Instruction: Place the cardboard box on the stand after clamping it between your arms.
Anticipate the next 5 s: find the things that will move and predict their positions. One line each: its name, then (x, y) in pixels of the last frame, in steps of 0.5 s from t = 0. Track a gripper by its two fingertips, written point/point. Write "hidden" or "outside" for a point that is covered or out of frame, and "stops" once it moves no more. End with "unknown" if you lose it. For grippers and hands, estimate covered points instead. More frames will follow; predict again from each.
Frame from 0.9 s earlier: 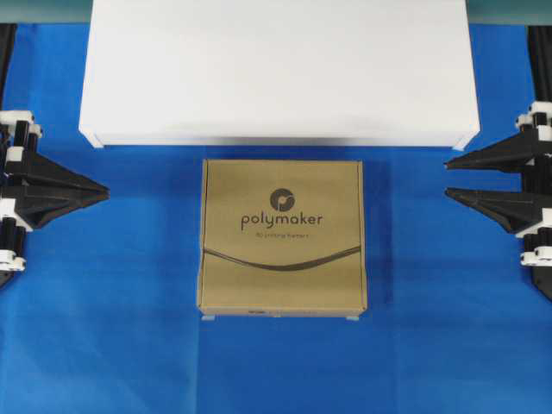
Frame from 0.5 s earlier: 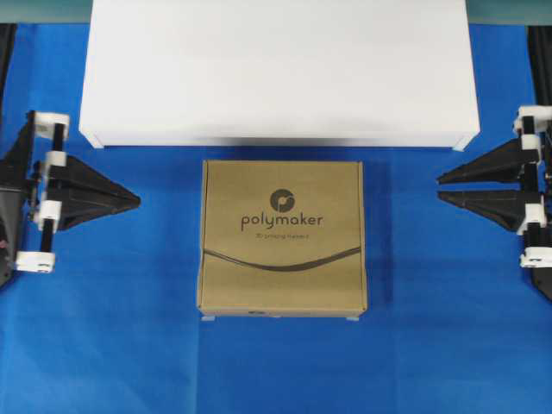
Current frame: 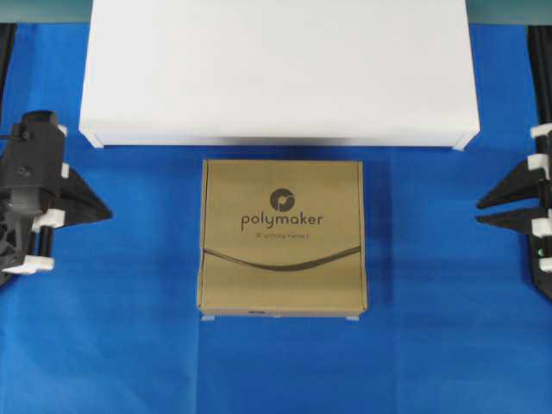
brown Polymaker cardboard box: (282, 237) (282, 237) (282, 237) (282, 237) (283, 236) (284, 235) (285, 234) (288, 215) (289, 201) (288, 175) (287, 142)
robot's left gripper: (119, 209)/(119, 215) (89, 216)/(88, 222) (122, 202)/(116, 257) (163, 212)/(158, 264) (204, 208)/(202, 259) (218, 210)/(215, 260) (226, 203)/(224, 254) (225, 174)/(224, 231) (224, 161)/(223, 222) (225, 133)/(228, 191) (228, 95)/(232, 152)
robot's right gripper: (472, 216)/(472, 212) (513, 235)/(512, 229) (471, 267)/(469, 212) (426, 266)/(426, 212) (372, 262)/(374, 211) (344, 260)/(347, 209) (345, 258)/(348, 208) (359, 240)/(362, 183) (361, 231)/(364, 171) (356, 200)/(361, 142) (350, 164)/(354, 109)

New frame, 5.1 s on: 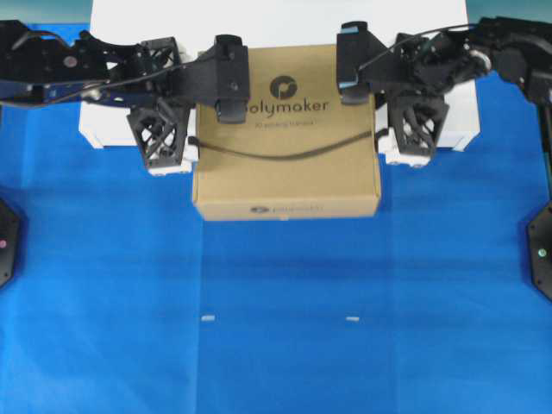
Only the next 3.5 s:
brown Polymaker cardboard box: (286, 135) (286, 90) (292, 41) (288, 46) (285, 47) (288, 49) (285, 53) (284, 53)
robot's left gripper: (229, 96)/(232, 151) (231, 50)/(236, 105) outside/(252, 42) outside/(253, 42) (226, 6)/(236, 58) (223, 1)/(231, 54) outside/(214, 51) outside/(180, 49)
robot's right gripper: (345, 154)/(348, 99) (341, 113)/(344, 60) (344, 75)/(348, 26) (342, 86)/(344, 39) (334, 73)/(334, 26) (351, 71)/(354, 26) (358, 69)/(363, 23) (383, 65)/(394, 18)

